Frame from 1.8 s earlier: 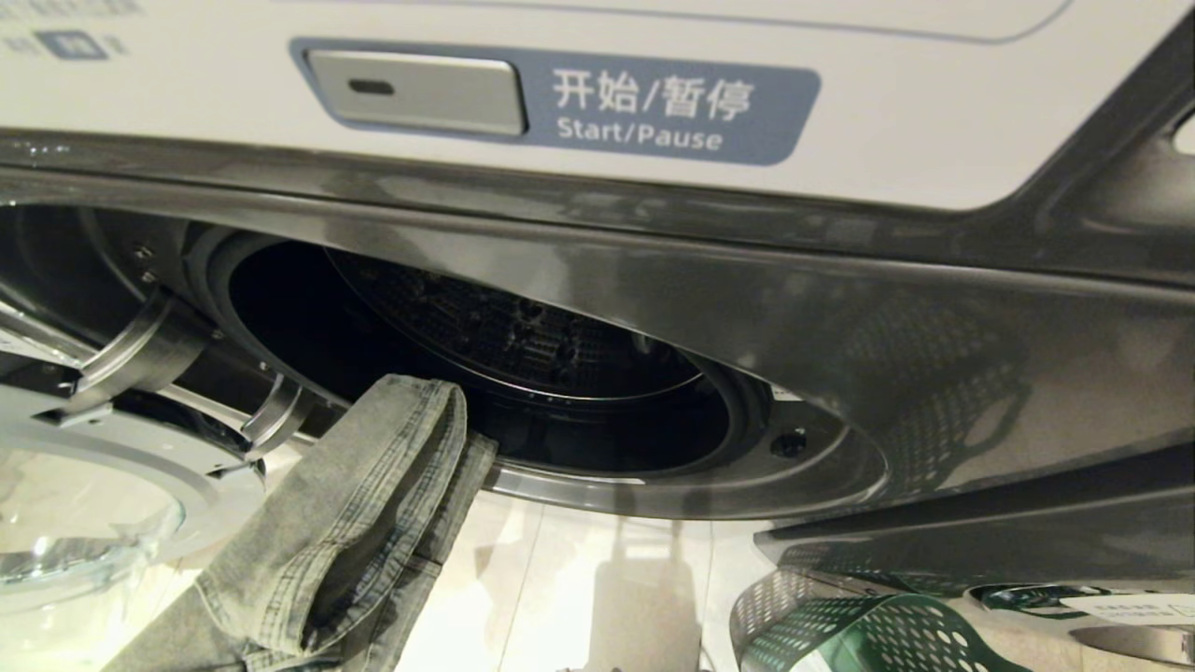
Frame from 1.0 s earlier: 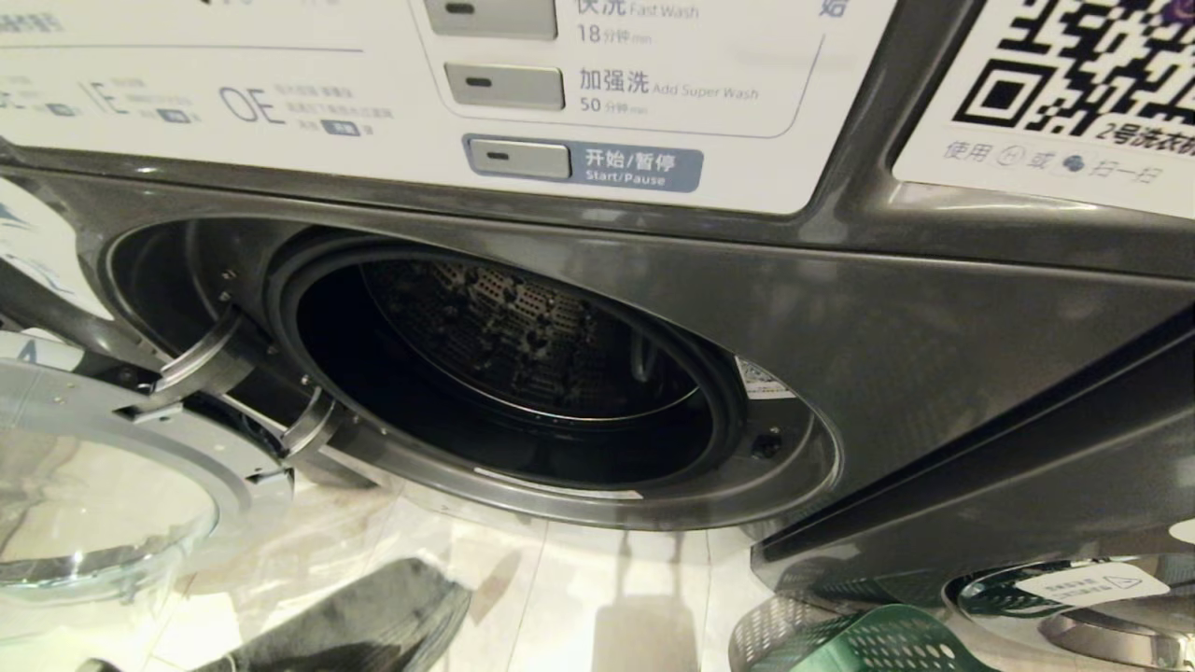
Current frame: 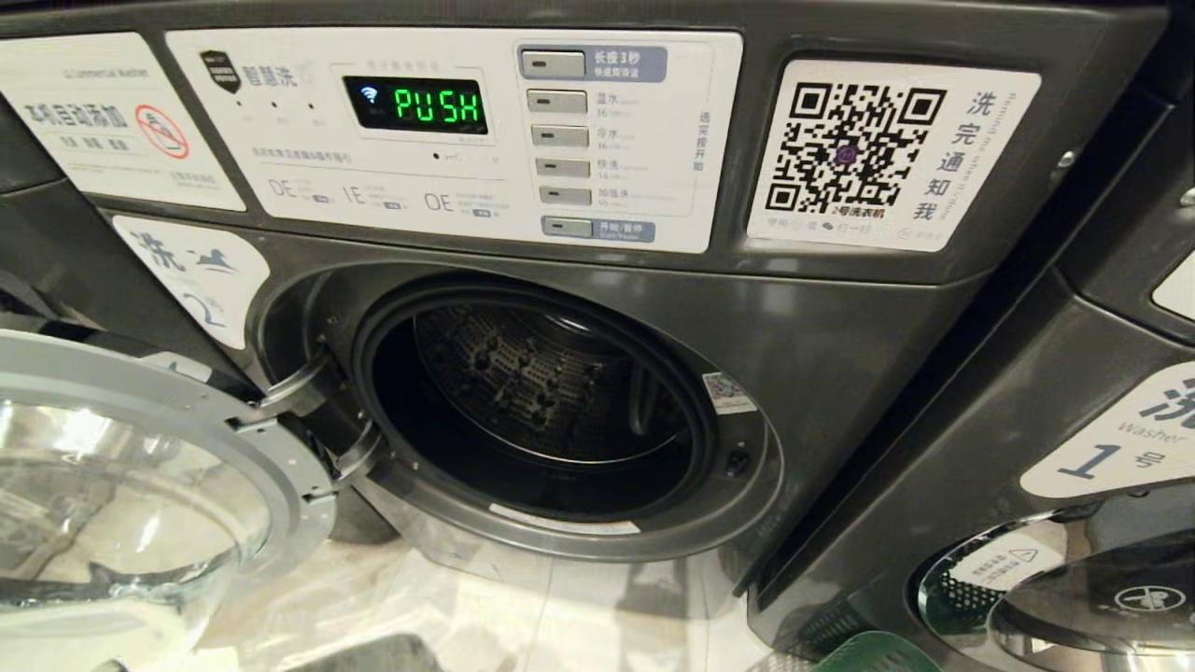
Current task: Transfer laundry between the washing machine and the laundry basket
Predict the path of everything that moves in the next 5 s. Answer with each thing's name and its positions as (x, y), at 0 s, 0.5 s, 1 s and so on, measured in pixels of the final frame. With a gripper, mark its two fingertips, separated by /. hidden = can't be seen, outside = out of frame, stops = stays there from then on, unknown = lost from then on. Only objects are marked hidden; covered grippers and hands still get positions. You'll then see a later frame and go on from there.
round glass washing machine door: (119, 500) (144, 472) (168, 461) (180, 471) (185, 479) (190, 485) (208, 471) (227, 455) (173, 485) (79, 561) hidden

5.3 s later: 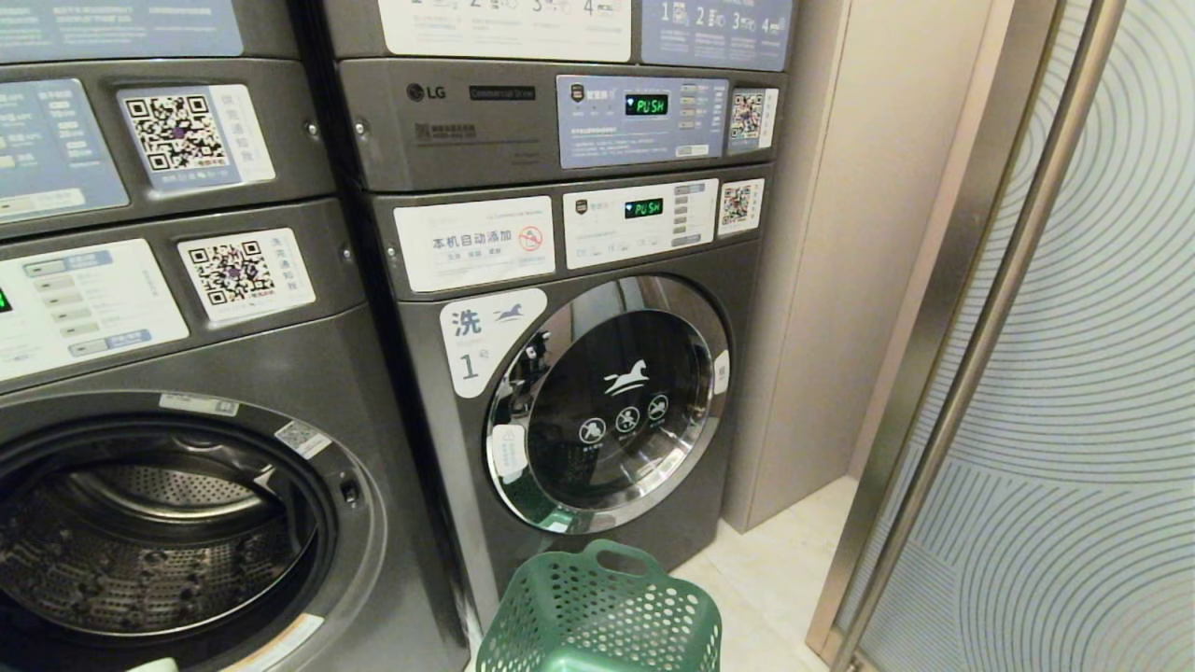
grey-green garment: (155, 666) (140, 653) (228, 623) (503, 559) (623, 537) (668, 535) (685, 554) (628, 629) (607, 661) stops
robot's left gripper: outside outside (165, 609)/(170, 622) (481, 388)/(486, 396) (632, 421)/(637, 427) (644, 411)/(650, 415) (645, 422)/(650, 426) (635, 418)/(667, 441) (612, 383)/(672, 419) (355, 363)/(442, 373) (106, 441)/(224, 425)

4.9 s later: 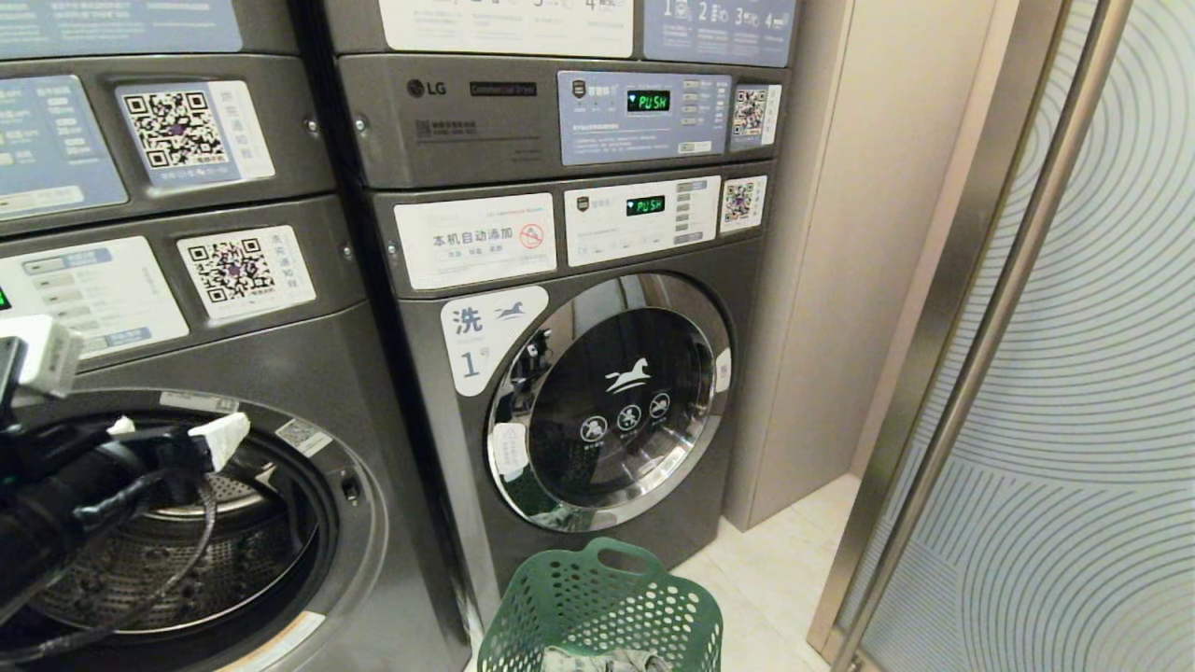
robot's left gripper: (135, 429)/(248, 416) outside/(74, 417) outside outside outside (153, 598)/(157, 599) outside outside outside stops

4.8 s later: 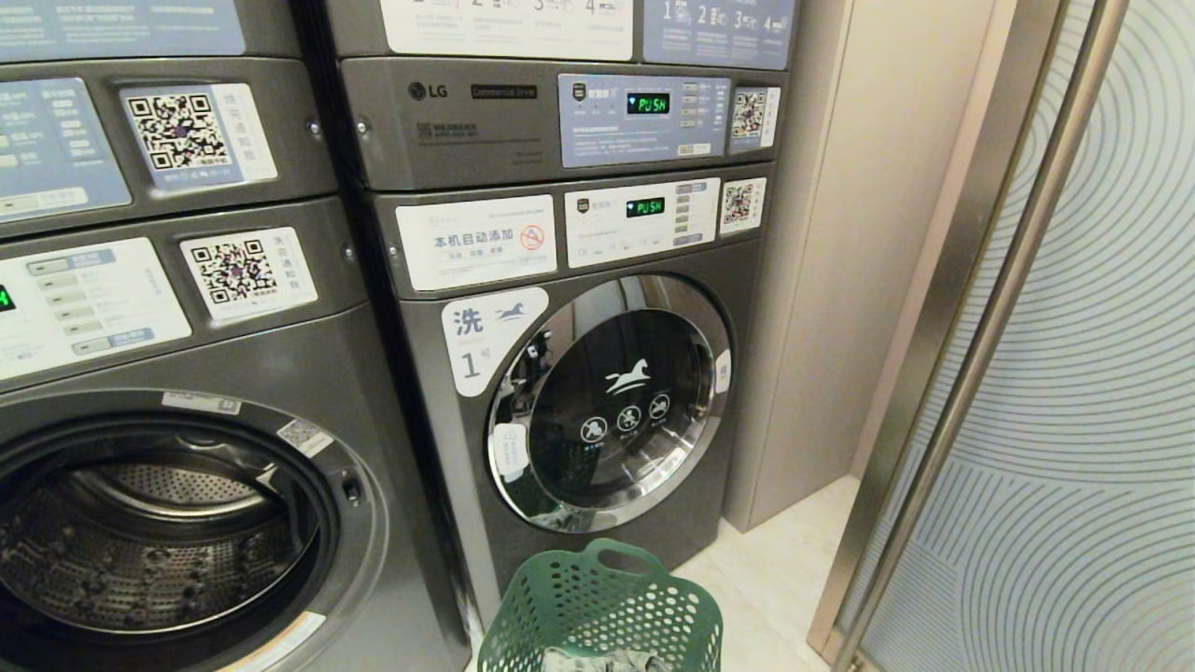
grey-green garment: (607, 661) (649, 661) (691, 661) (706, 656) (720, 651) (732, 648) (754, 648) (799, 647) (842, 646) (874, 648) (874, 648)
round glass washing machine door: hidden hidden (84, 556) (105, 527) (127, 498) (144, 474) (157, 474) (194, 477) (231, 480) (256, 480) (256, 480)

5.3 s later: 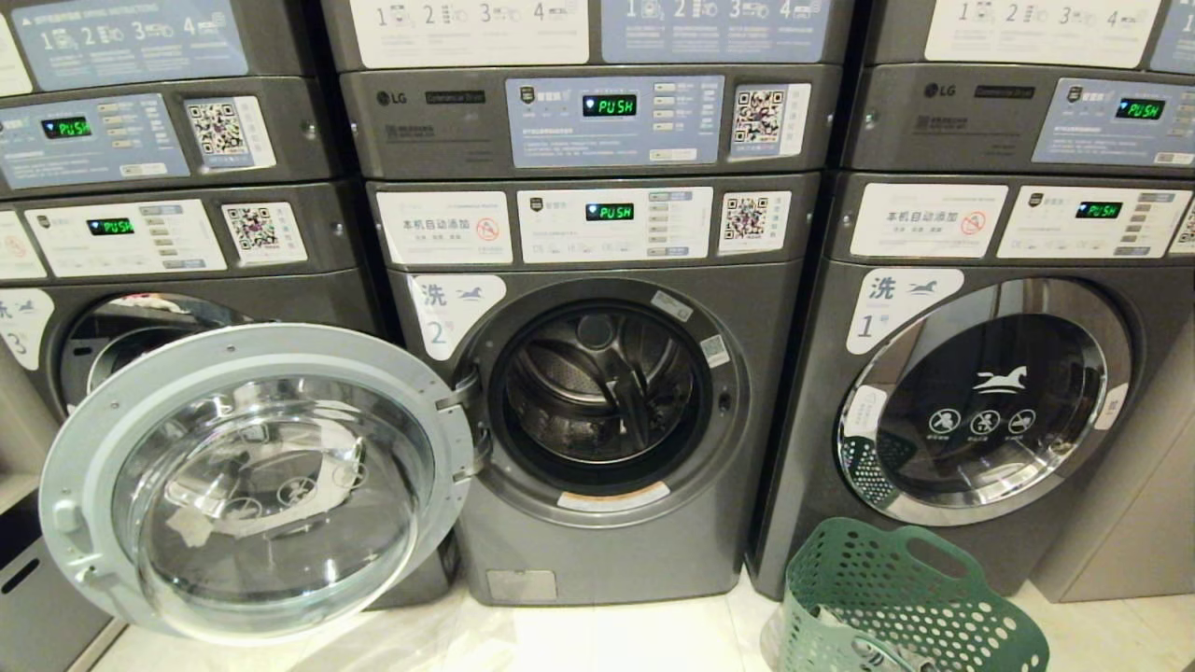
round glass washing machine door: (256, 480) (256, 480) (256, 480) (256, 480) (256, 480) (256, 480) (248, 491) (269, 518) (358, 526) (482, 511) (581, 486)
robot's left gripper: outside (129, 205)/(132, 204) (154, 262)/(157, 261) (172, 268)/(174, 268) (192, 289)/(194, 288) (205, 329)/(207, 329) (204, 356)/(206, 355) (202, 368)/(205, 366) (217, 415)/(220, 413) (287, 445)/(290, 443) (216, 412)/(218, 410)

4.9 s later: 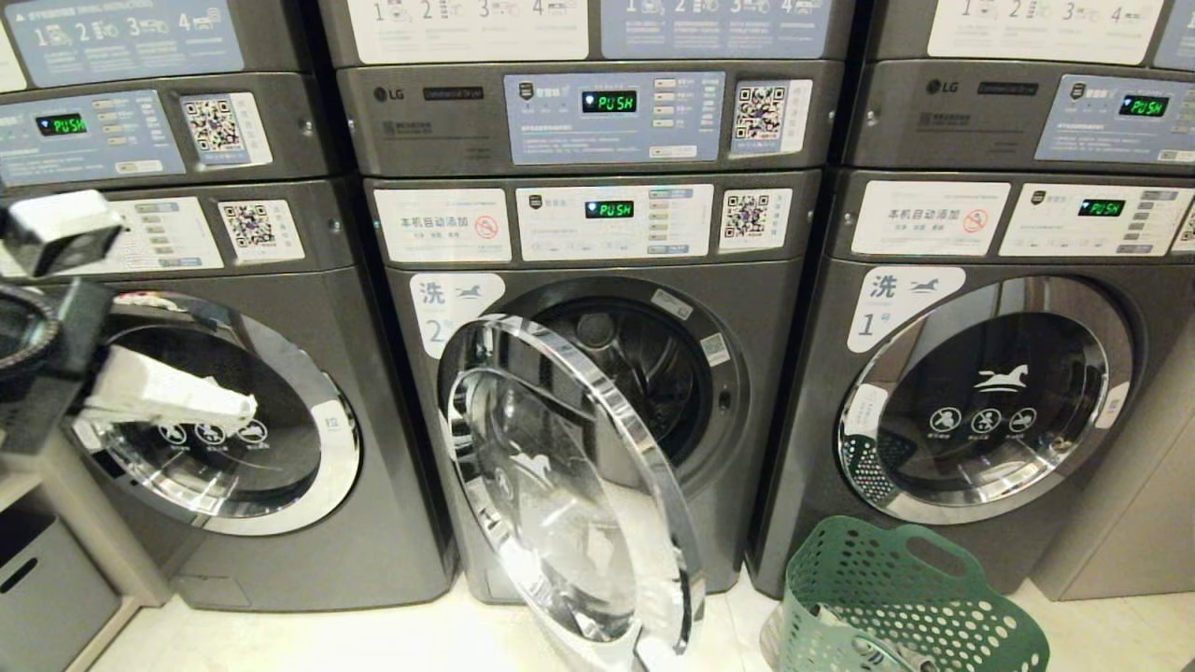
round glass washing machine door: (573, 500) (600, 449) (603, 433) (603, 438) (597, 452) (599, 446) (602, 431) (602, 414) (600, 406) stops
robot's left gripper: (254, 406)/(257, 404) (46, 601)/(48, 602) outside outside outside outside outside stops
robot's right gripper: outside outside (1171, 470)/(1175, 468) (771, 437)/(773, 437) (687, 479)/(690, 478) (699, 481)/(702, 480) (718, 466)/(721, 465) (752, 414)/(754, 414) (758, 395)/(760, 395) (754, 398)/(756, 398) (749, 383)/(751, 383)

